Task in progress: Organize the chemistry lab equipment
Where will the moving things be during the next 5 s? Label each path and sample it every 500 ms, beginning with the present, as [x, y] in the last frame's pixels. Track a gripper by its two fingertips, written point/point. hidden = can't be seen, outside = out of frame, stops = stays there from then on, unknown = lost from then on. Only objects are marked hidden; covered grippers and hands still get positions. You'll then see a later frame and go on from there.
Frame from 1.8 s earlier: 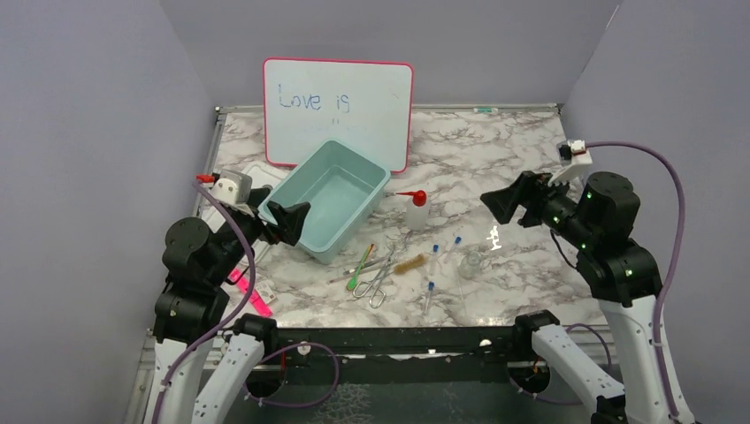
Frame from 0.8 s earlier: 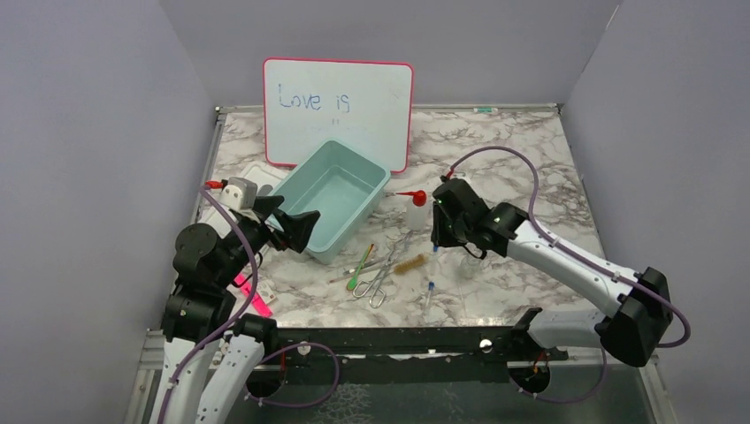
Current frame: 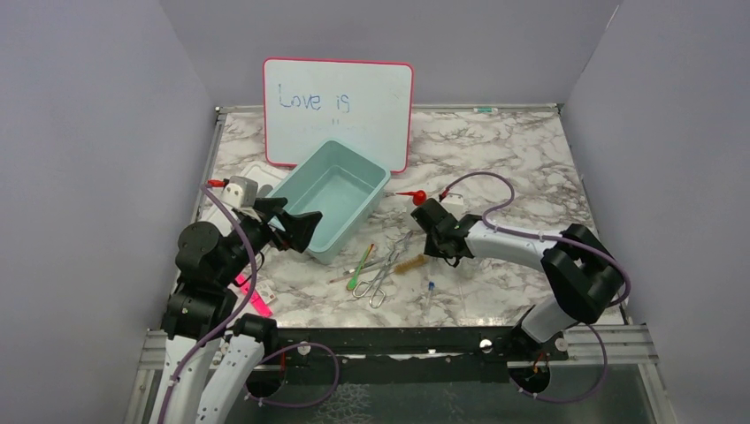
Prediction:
blue-capped test tube 1: [434, 259] [432, 255] [422, 223] [417, 221] [416, 223] [419, 227] [416, 230] [413, 231] [410, 232] [409, 232] hidden
robot's left gripper: [291, 199]/[322, 211] [315, 203]/[338, 215] [370, 221]/[384, 226] [415, 248]/[427, 253] [423, 241]/[424, 241] [425, 241]/[426, 243] [418, 240]/[420, 243] [415, 241]/[417, 244] [412, 243]/[414, 246] [394, 228]/[411, 248] [375, 212]/[398, 232]
robot's right gripper: [431, 249]/[438, 250] [435, 244]/[438, 245] [426, 210]/[428, 210] [417, 211]/[418, 212] [417, 212]/[419, 213] [417, 212]/[430, 215] [415, 222]/[427, 221] [414, 227]/[417, 227] [409, 223]/[415, 223] [419, 209]/[422, 208] [486, 182]/[490, 183]

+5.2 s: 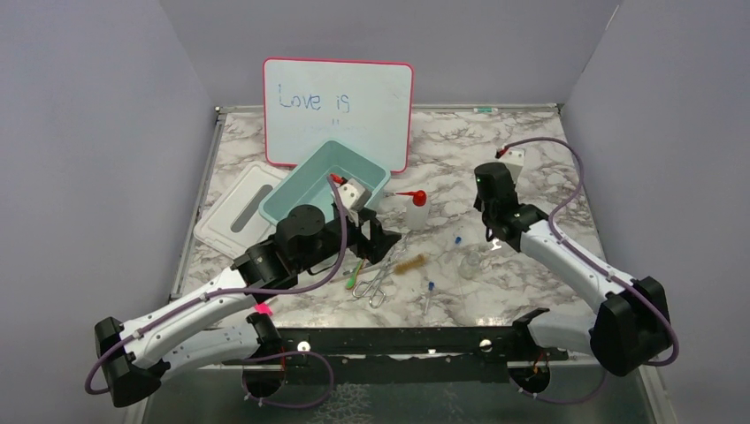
robot's left gripper: [378, 214]/[401, 234] [383, 215]/[404, 236] [383, 215]/[404, 236] [383, 216]/[405, 236] [384, 217]/[406, 236] [383, 215]/[406, 234] [383, 214]/[406, 233] [359, 206]/[385, 223] [349, 206]/[376, 219] stops
robot's right gripper: [486, 192]/[490, 193] [479, 198]/[482, 199] [481, 198]/[485, 199] [481, 202]/[484, 203] [479, 201]/[483, 202] [479, 192]/[484, 194] [473, 183]/[489, 188] [482, 196]/[491, 199] [479, 195]/[485, 196] [480, 190]/[485, 191] [477, 188]/[488, 190]

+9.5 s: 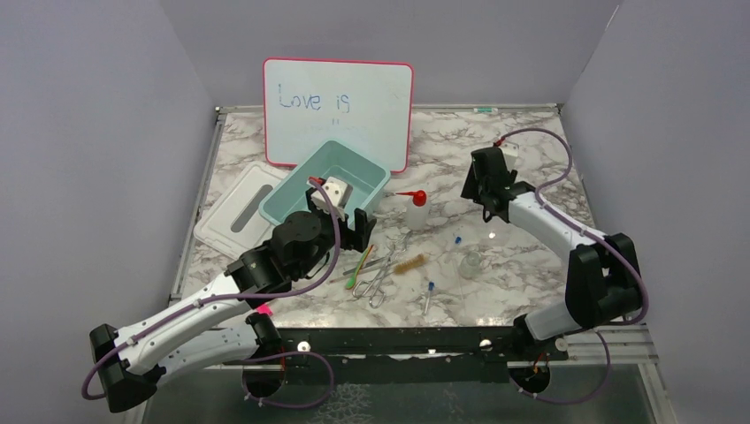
blue-capped test tube 2: [450, 249] [450, 249] [450, 249] [446, 244] [441, 220] [441, 227] [444, 232] [445, 236] [442, 240] [439, 239] hidden
robot's left gripper: [347, 205]/[375, 218] [355, 210]/[382, 225] [363, 217]/[388, 232] [368, 221]/[393, 235] [397, 236]/[416, 243] [437, 238]/[449, 241] [446, 241]/[448, 242] [444, 239]/[446, 241] [440, 246]/[442, 249] [435, 241]/[440, 252] [378, 202]/[402, 217]
robot's right gripper: [471, 190]/[492, 196] [463, 210]/[475, 214] [452, 236]/[464, 241] [450, 230]/[454, 232] [447, 202]/[449, 203] [449, 209]/[451, 211] [445, 217]/[452, 221] [443, 227]/[452, 230] [444, 237]/[449, 238] [445, 235]/[447, 236] [481, 203]/[485, 204]

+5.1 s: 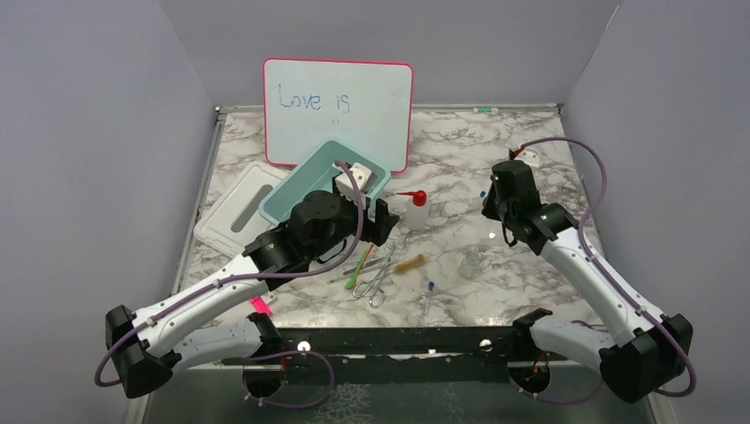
robot's left gripper: [372, 201]/[398, 216] [377, 207]/[402, 223] [387, 207]/[411, 223] [387, 208]/[410, 224] [387, 209]/[410, 225] [386, 209]/[409, 226] [386, 209]/[410, 226] [387, 216]/[409, 230] [363, 219]/[387, 227] [350, 216]/[376, 224] [354, 224]/[380, 231]
robot's right gripper: [487, 202]/[490, 203] [481, 200]/[484, 201] [483, 195]/[487, 196] [483, 194]/[486, 195] [484, 198]/[487, 199] [480, 200]/[484, 201] [474, 196]/[489, 200] [470, 194]/[483, 197] [426, 249]/[439, 249] [432, 287]/[446, 288] [423, 286]/[430, 287]

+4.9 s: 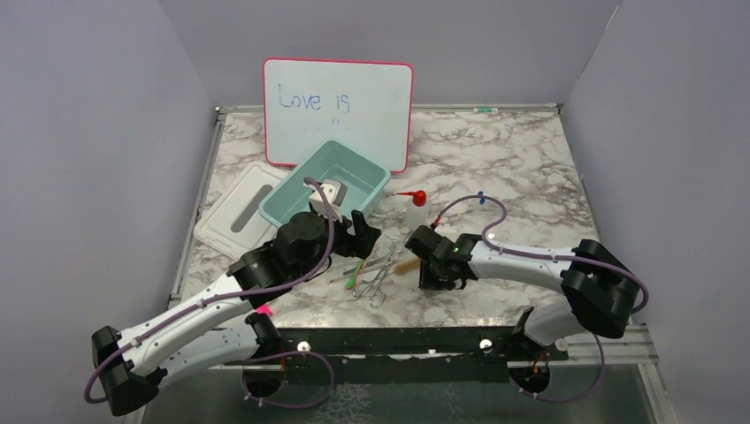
blue-capped test tube 3: [428, 298] [422, 285] [414, 258] [407, 231] [407, 236] [405, 240] [405, 238] [413, 225] hidden hidden hidden
robot's left gripper: [354, 222]/[380, 230] [364, 244]/[390, 253] [404, 248]/[414, 252] [410, 239]/[411, 240] [409, 242]/[410, 244] [407, 250]/[408, 253] [403, 248]/[403, 251] [390, 223]/[404, 253] [371, 211]/[394, 236] [386, 220]/[407, 243] [388, 222]/[409, 244]
robot's right gripper: [423, 286]/[432, 287] [419, 269]/[422, 270] [407, 226]/[410, 227] [402, 216]/[412, 217] [410, 231]/[419, 230] [411, 231]/[415, 230] [406, 239]/[410, 237] [413, 223]/[416, 222] [473, 193]/[477, 193] [492, 206]/[495, 207] [483, 207]/[486, 208]

